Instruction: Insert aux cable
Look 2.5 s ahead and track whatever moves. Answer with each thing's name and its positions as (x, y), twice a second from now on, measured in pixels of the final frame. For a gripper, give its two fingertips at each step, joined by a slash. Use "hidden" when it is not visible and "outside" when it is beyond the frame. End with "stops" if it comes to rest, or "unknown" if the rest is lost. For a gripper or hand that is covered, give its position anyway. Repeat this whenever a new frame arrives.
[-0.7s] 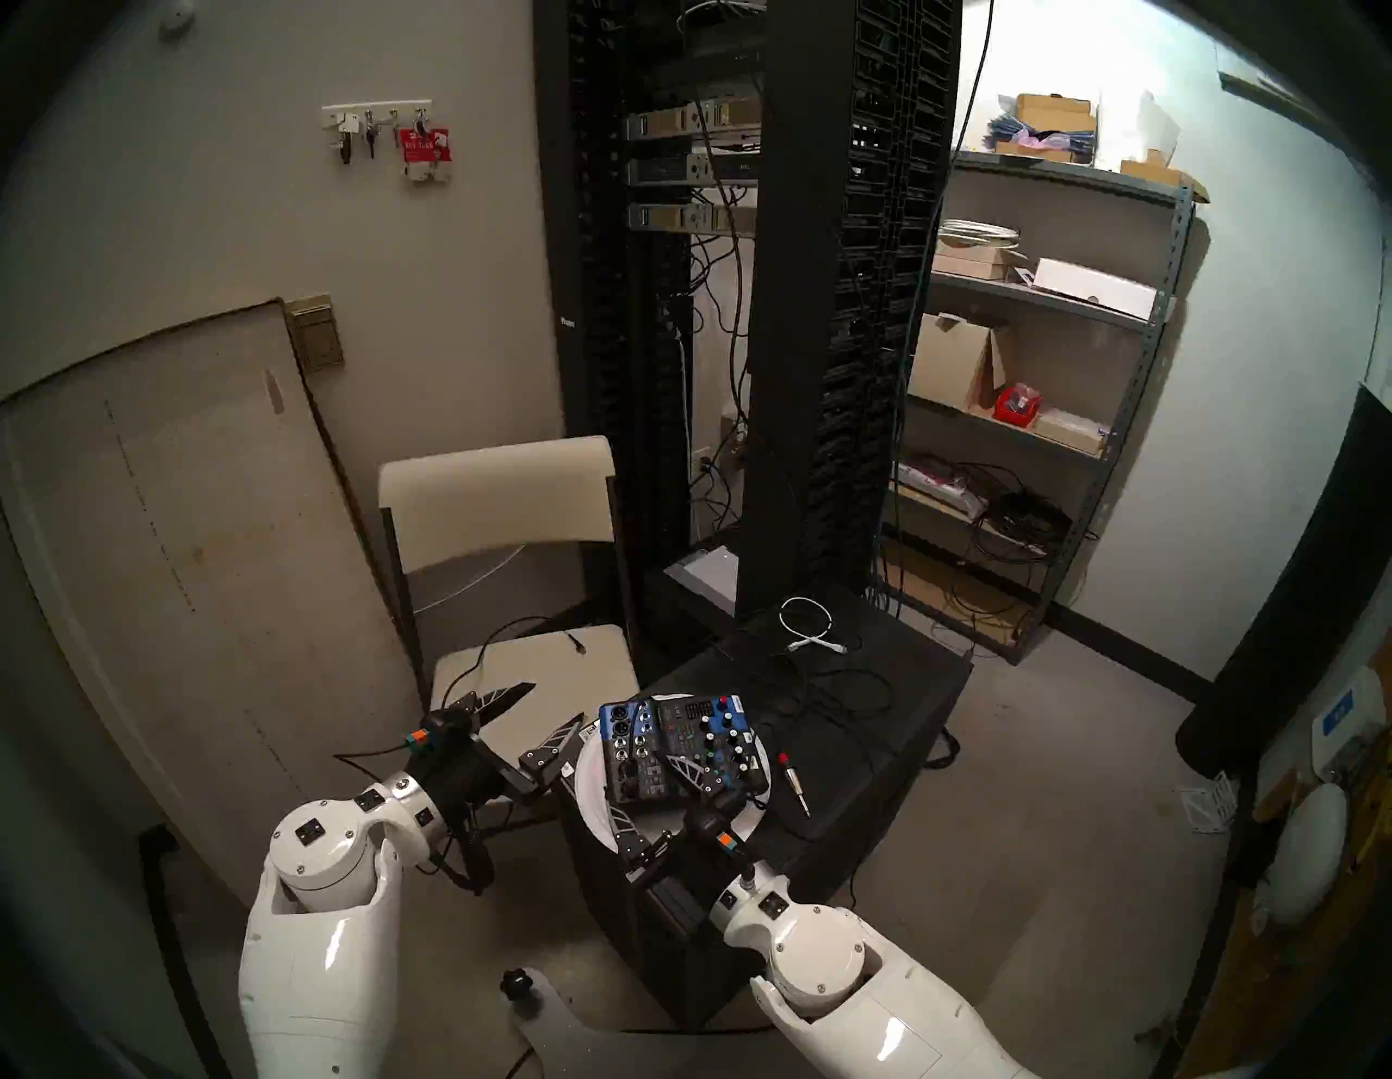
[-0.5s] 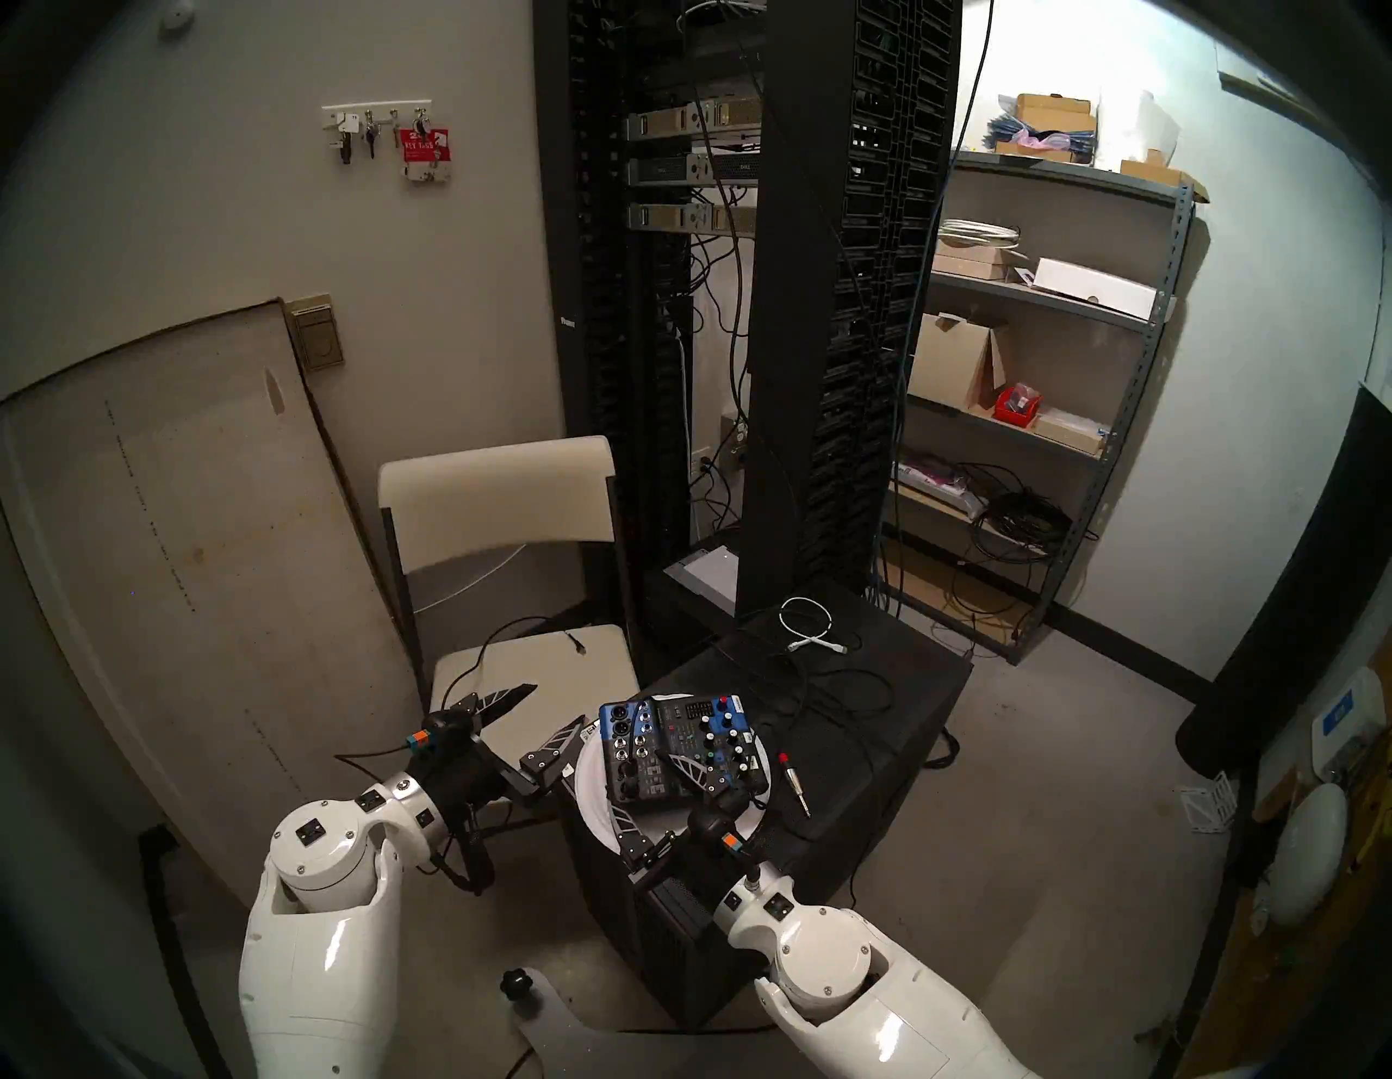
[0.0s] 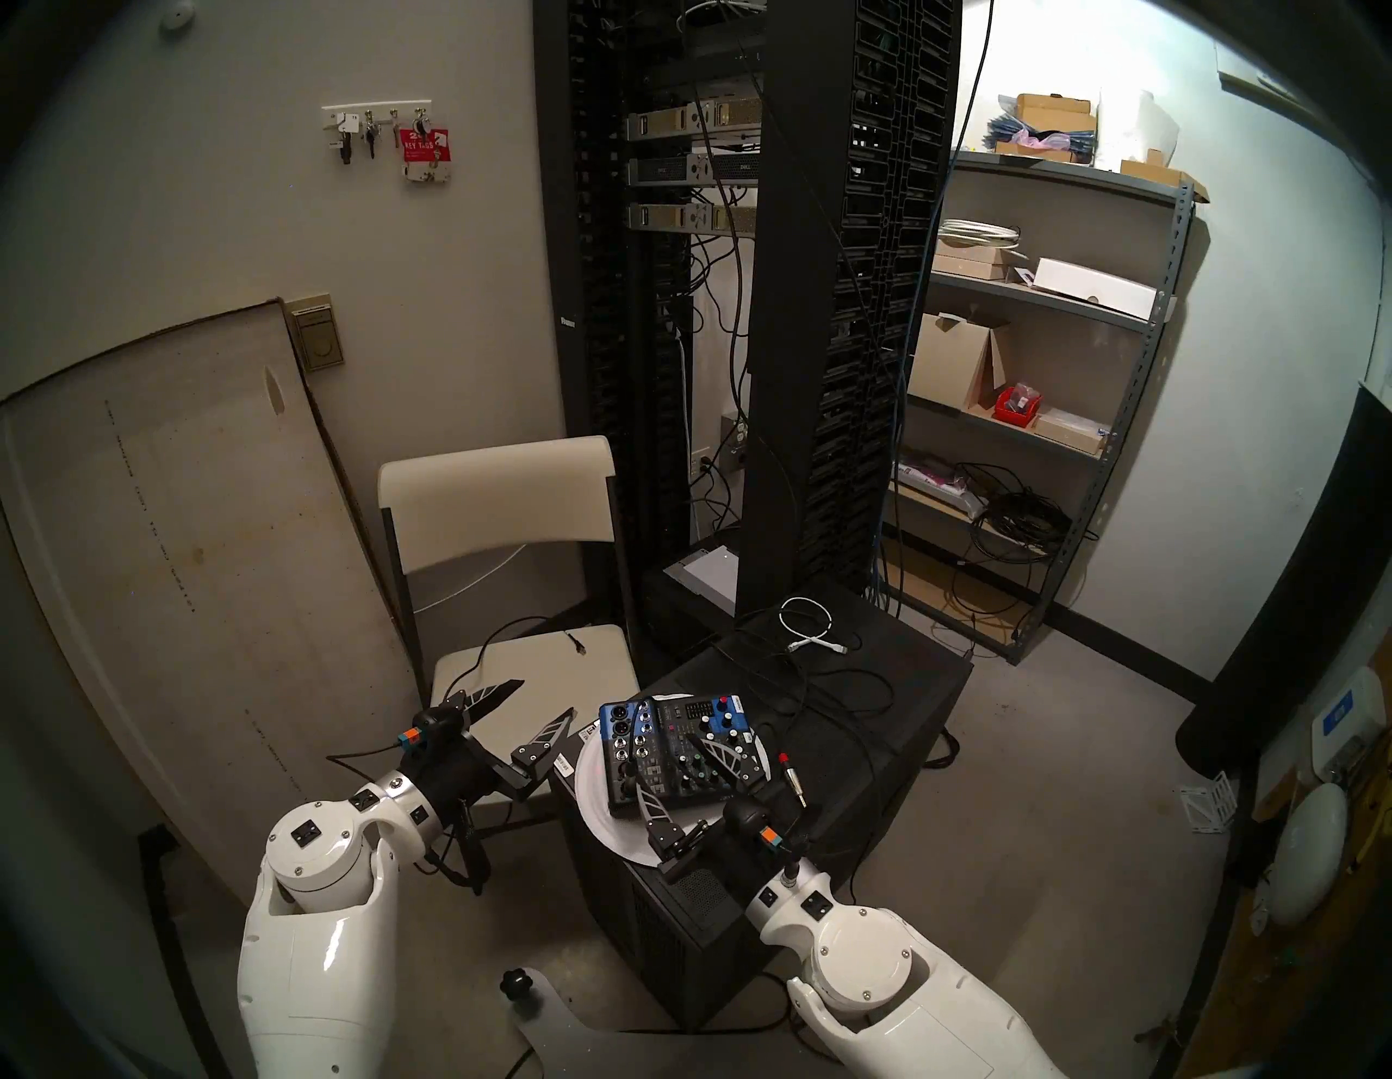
robot's left gripper: (520, 684)/(569, 712) (525, 673)/(575, 699) (533, 649)/(588, 675) stops
robot's right gripper: (685, 742)/(635, 777) (756, 720)/(700, 752) (830, 696)/(770, 716) (854, 686)/(794, 702) stops

